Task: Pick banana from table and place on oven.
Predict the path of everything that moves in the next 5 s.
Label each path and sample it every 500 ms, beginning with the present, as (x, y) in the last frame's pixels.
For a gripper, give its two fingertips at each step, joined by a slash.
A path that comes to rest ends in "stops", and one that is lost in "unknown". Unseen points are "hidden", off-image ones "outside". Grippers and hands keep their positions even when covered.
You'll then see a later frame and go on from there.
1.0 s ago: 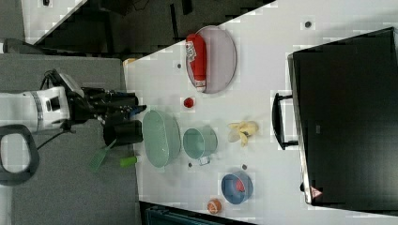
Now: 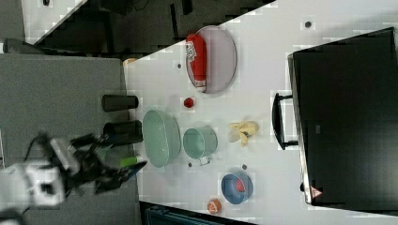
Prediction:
yellow peeled plush banana: (243, 132) (243, 132) (243, 132) (243, 131) (246, 129) (236, 127) (215, 126) (151, 128) (176, 134) (253, 141) (330, 147)
black two-finger gripper: (124, 137)/(147, 162) (162, 134)/(181, 157) (199, 131)/(215, 152) (232, 128)/(245, 147) (237, 126)/(245, 137) (229, 125)/(234, 133) (208, 124)/(213, 132) (142, 127)/(148, 137) (167, 133)/(173, 144) (244, 142)/(249, 152) (321, 150)/(325, 160)

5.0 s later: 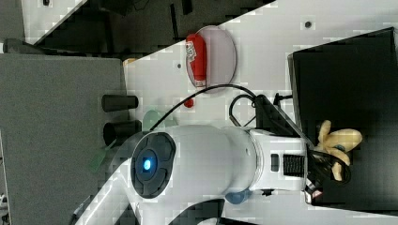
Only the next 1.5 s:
yellow peeled plush banana: (336, 148) (346, 145) stops
black two-finger gripper: (327, 151)/(331, 161) (276, 140)/(291, 165) (203, 136)/(219, 163) (130, 132)/(147, 160)

